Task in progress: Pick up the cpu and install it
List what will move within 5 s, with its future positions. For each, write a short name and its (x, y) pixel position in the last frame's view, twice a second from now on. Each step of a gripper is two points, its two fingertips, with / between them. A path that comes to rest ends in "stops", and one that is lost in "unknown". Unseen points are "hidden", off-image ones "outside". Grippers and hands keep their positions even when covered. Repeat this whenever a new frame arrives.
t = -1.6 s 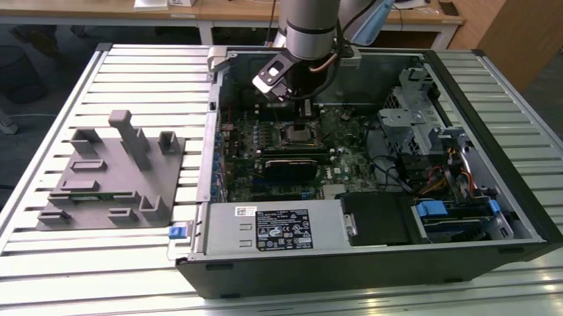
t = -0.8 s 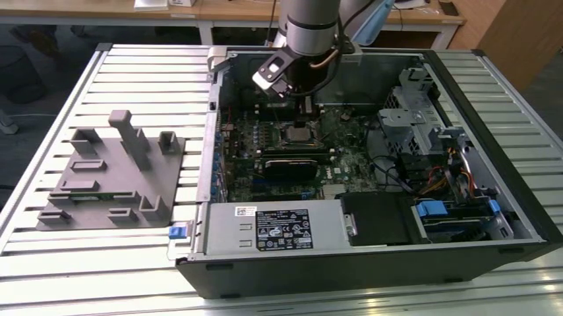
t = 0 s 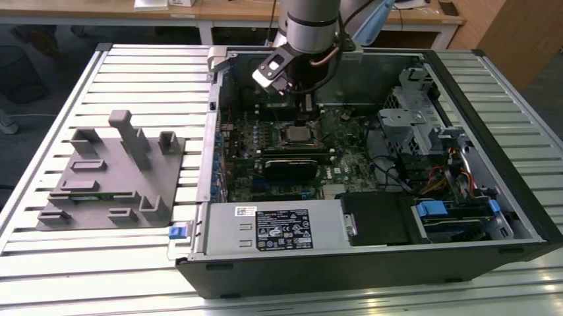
gripper: (299, 128)/(299, 128) (299, 127)/(299, 127) (299, 125)/(299, 125) (300, 122)/(300, 122) (300, 118)/(300, 118) (301, 113)/(301, 112) (302, 116)/(302, 116) (302, 118)/(302, 118) (302, 116)/(302, 116) (306, 116)/(306, 116) (307, 115)/(307, 115)

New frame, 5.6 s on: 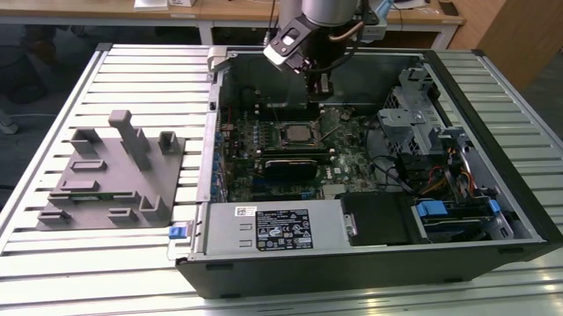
gripper: (311, 113)/(311, 113) (319, 113)/(319, 113) (321, 114)/(321, 114) (322, 115)/(322, 114) (324, 115)/(324, 115) (326, 115)/(326, 115) (327, 116)/(327, 116) (329, 116)/(329, 116) (331, 116)/(331, 116) stops

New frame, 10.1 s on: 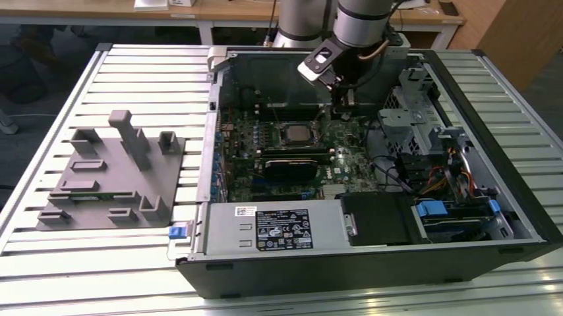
metal CPU socket lever: (324, 131) (322, 131) (321, 130) (319, 130) (318, 130) (316, 130) stops
gripper: (333, 122)/(333, 121) (331, 122)/(331, 122) (328, 122)/(328, 122) (325, 123)/(325, 122) (321, 123)/(321, 123) (318, 123)/(318, 123) (315, 123)/(315, 123) stops

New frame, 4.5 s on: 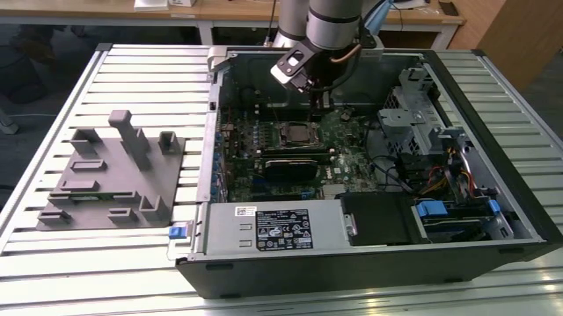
metal CPU socket lever: (313, 130) (312, 130) (311, 131) (310, 131) (310, 132) (307, 133) (305, 134) (304, 136) (302, 138) stops
gripper: (313, 124)/(313, 124) (312, 124)/(312, 124) (311, 125)/(311, 125) (309, 125)/(309, 125) (306, 126)/(305, 125) (301, 127)/(301, 127) (297, 130)/(297, 130) (295, 131)/(295, 131) (292, 132)/(292, 132) (289, 134)/(289, 134) (288, 136)/(288, 135)

